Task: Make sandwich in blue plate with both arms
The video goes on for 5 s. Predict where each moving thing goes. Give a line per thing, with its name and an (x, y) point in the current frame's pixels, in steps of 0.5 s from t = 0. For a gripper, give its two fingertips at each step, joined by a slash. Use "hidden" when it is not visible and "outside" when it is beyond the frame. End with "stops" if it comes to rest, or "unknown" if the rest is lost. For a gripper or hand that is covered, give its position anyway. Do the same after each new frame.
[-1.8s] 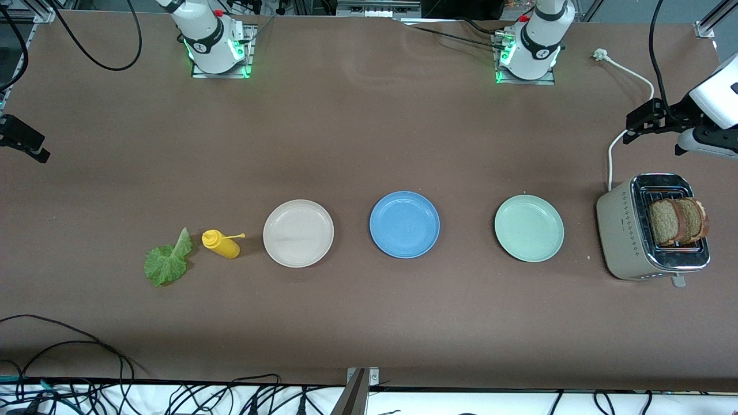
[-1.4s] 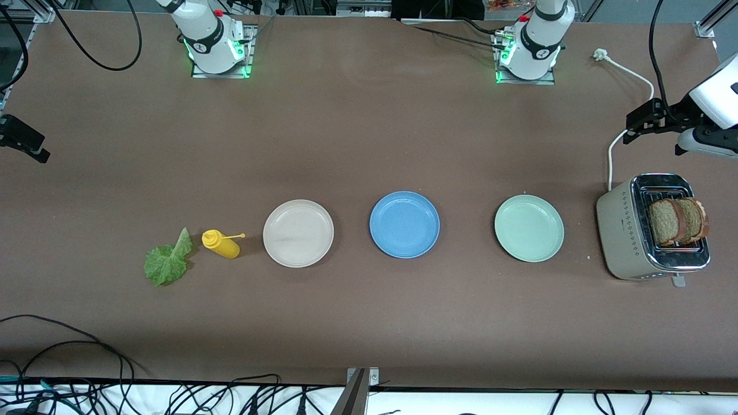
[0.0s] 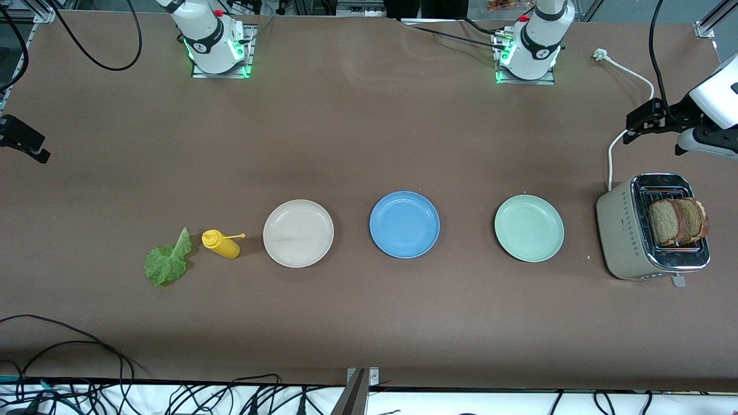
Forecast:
robot's left gripper: (626, 139)/(674, 150) (626, 139)/(674, 150) (624, 139)/(671, 150) (617, 138)/(664, 150) (616, 136)/(663, 148) (617, 136)/(664, 147) (618, 136)/(666, 147) (625, 136)/(672, 147) (626, 137)/(673, 148) (636, 153)/(680, 160) (650, 191)/(691, 195)

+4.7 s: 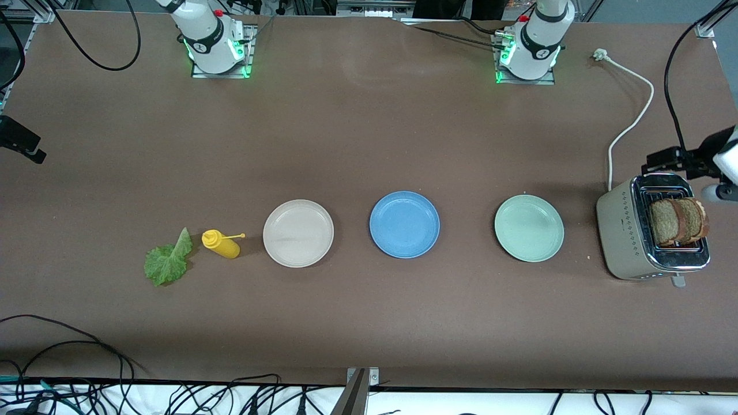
bread slice: (665, 224) (665, 224) (665, 224) (665, 224) (664, 223) (660, 218) (626, 204) (549, 191) (457, 190) (410, 204) (398, 213)
robot's left gripper: (644, 168)/(685, 173) (653, 201)/(693, 205) (652, 210)/(688, 215) (651, 212)/(685, 217) (660, 214)/(669, 215) (671, 211)/(675, 212) (652, 187)/(656, 188) (569, 174)/(572, 177) (471, 179)/(473, 181) (421, 195)/(424, 197) (404, 208)/(406, 209)

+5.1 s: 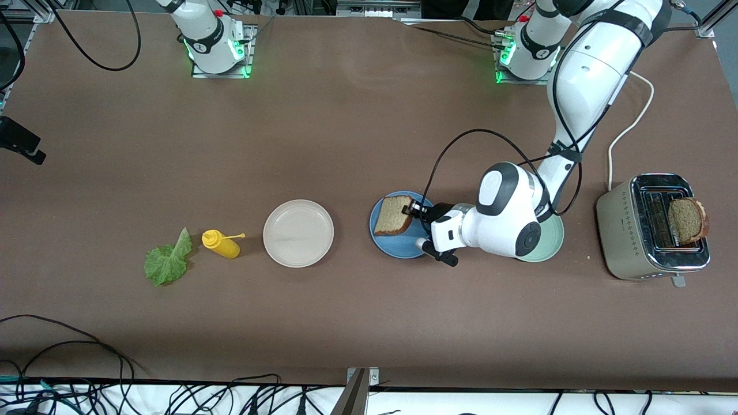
bread slice: (394, 216) (405, 225) stops
robot's left gripper: (403, 208)/(406, 210) (413, 215)/(421, 221) (443, 222)/(463, 241) (482, 226)/(507, 250) (544, 230)/(576, 254) (564, 194)/(602, 219) (576, 154)/(620, 170) (589, 142)/(634, 154) (581, 135)/(625, 147) (580, 131)/(624, 142) (586, 125)/(631, 136)
robot's right gripper: outside/(40, 160) outside/(41, 160) (10, 163)/(60, 164) (56, 178)/(103, 175) (88, 222)/(129, 218) (114, 256)/(149, 249) (131, 263)/(163, 256) (138, 268)/(167, 261) (145, 272)/(172, 264) (158, 270)/(163, 268) (159, 269)/(161, 268)

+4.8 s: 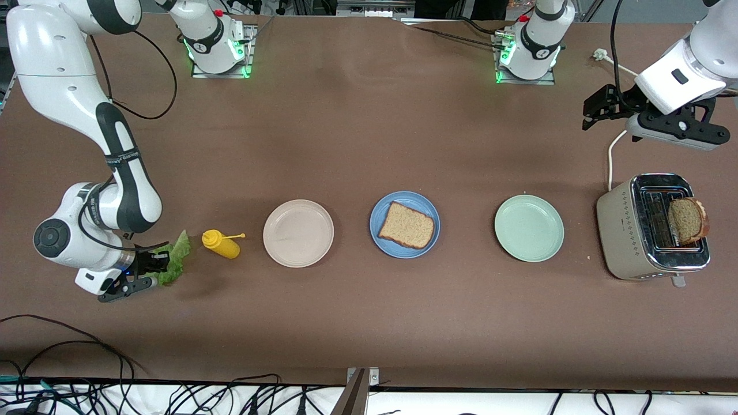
green lettuce leaf: (170, 261) (166, 253) (160, 228) (170, 205) (227, 189) (294, 191) (349, 201) (385, 207) (408, 213) stops
robot's right gripper: (160, 269)/(161, 269) (154, 263)/(155, 262) (140, 241)/(141, 240) (150, 212)/(152, 211) (211, 196)/(213, 196) (277, 198)/(278, 198) (327, 205)/(329, 205) (371, 204)/(372, 205) (393, 209)/(394, 210) stops

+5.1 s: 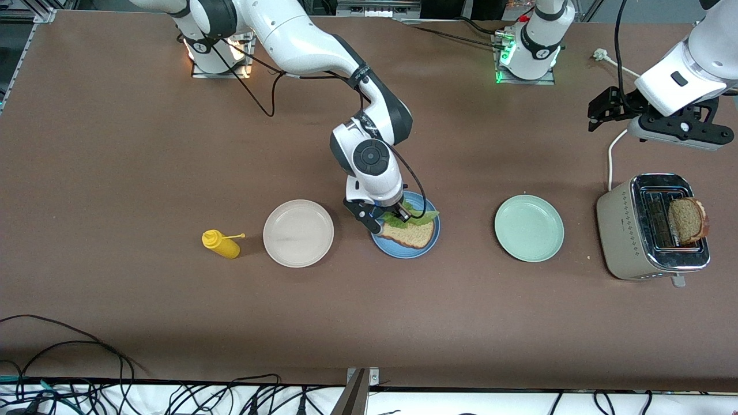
robot's right gripper: (393, 213)/(395, 214) (388, 210)/(399, 221) (372, 205)/(396, 224) (325, 211)/(354, 228) (281, 212)/(315, 222) (217, 219)/(252, 220) (184, 223)/(216, 206) (161, 241)/(183, 210) (150, 246)/(164, 211) (158, 250)/(164, 215) (173, 254)/(174, 221)

